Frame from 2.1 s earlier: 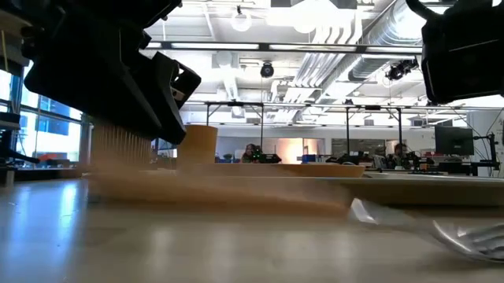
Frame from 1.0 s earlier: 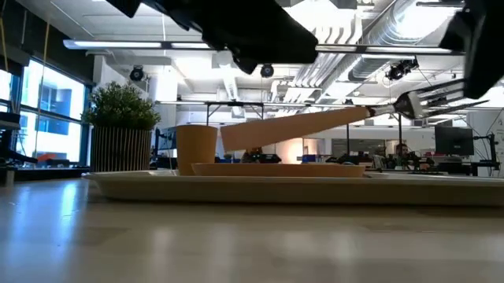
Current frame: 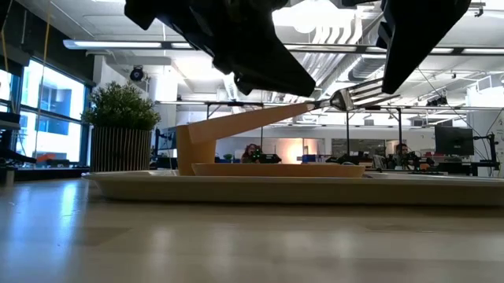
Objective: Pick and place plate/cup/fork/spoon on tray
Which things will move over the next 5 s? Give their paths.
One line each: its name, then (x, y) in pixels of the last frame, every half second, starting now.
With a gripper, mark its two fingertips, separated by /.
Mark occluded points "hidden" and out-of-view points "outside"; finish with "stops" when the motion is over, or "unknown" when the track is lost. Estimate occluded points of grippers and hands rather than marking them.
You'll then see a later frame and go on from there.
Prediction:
fork with wooden handle: (291, 112) (276, 106) (283, 102) (310, 74) (327, 40) (334, 14) (333, 25) (333, 24) (333, 19) (333, 26) (327, 45)
robot's left gripper: (312, 92)/(312, 89) (314, 88)/(315, 85) (319, 79)/(319, 79) (345, 26)/(346, 26) outside outside outside outside outside outside (341, 21)/(341, 21)
robot's right gripper: (389, 91)/(389, 91) (340, 25)/(340, 25) (335, 20)/(335, 20) outside outside outside outside outside outside/(409, 7) outside outside/(345, 1)

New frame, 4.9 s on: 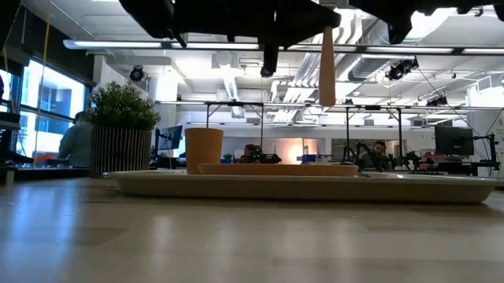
fork with wooden handle: (328, 44) (326, 50) (323, 56) (332, 62) (368, 121) (385, 156) (381, 165) (379, 171) hidden hidden hidden
robot's left gripper: (342, 19)/(342, 19) (339, 25)/(339, 25) (336, 33)/(336, 33) (333, 48)/(336, 42) (305, 114)/(311, 108) (309, 105)/(314, 99) (314, 97)/(319, 91) (314, 98)/(319, 92) (313, 98)/(319, 92) (304, 113)/(308, 108) (307, 109)/(311, 104)
robot's right gripper: outside outside outside/(319, 3) (311, 19)/(311, 19) (347, 95)/(347, 95) (357, 134)/(357, 134) (348, 148)/(348, 148) (345, 165)/(345, 165) (339, 161)/(342, 163) (338, 161)/(341, 164) (351, 177)/(351, 177)

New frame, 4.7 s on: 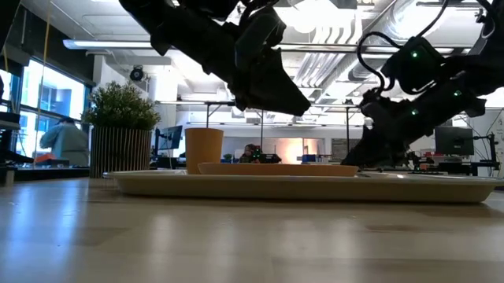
robot's left gripper: (304, 112)/(309, 108) (306, 109)/(311, 104) (306, 110)/(310, 105) (306, 110)/(310, 105) (305, 111)/(310, 106) (305, 111)/(310, 106) (302, 115)/(307, 110) (303, 114)/(307, 109) (303, 114)/(307, 110) (300, 76)/(303, 74) (306, 63)/(307, 63)
robot's right gripper: (343, 165)/(344, 167) (361, 174)/(361, 174) (381, 176)/(381, 176) (391, 181)/(391, 181) (393, 182)/(393, 182) (386, 179)/(386, 179) (387, 178)/(387, 178) (372, 183)/(372, 183) (362, 172)/(362, 172) (336, 82)/(336, 82) (315, 17)/(315, 17)

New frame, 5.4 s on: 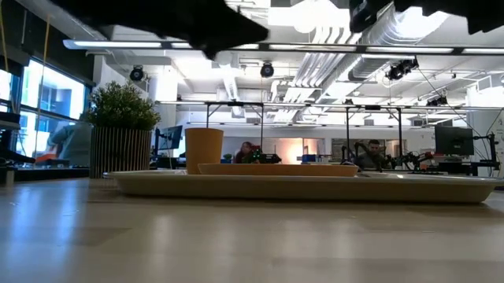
robot's left gripper: (274, 38)/(274, 38) outside outside (236, 23)/(236, 23) (168, 6)/(168, 6) (135, 4)/(135, 4) (127, 10)/(127, 10) (135, 43)/(135, 43) (131, 69)/(131, 69) (130, 65)/(130, 65) (129, 59)/(129, 59)
robot's right gripper: outside outside outside outside outside outside outside (412, 30)/(412, 30) (407, 48)/(407, 48) (415, 49)/(415, 49) (409, 70)/(409, 70)

